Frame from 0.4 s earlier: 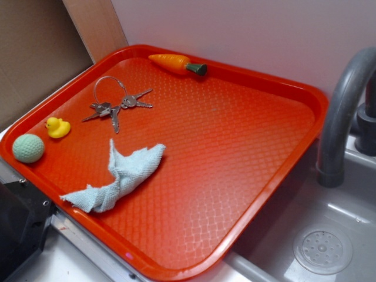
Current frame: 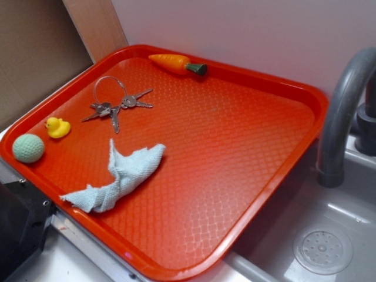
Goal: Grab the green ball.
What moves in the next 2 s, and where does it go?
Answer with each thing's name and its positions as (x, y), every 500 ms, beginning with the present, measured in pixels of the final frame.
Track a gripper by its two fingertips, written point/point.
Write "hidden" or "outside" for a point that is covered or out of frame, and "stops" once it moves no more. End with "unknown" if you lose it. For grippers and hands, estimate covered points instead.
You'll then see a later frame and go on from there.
green ball: (28, 148) (28, 148) (29, 146) (33, 140) (36, 135)
robot's right gripper: outside outside/(25, 84) (10, 116)/(30, 135) (20, 141)/(37, 156) (23, 146)/(36, 159)

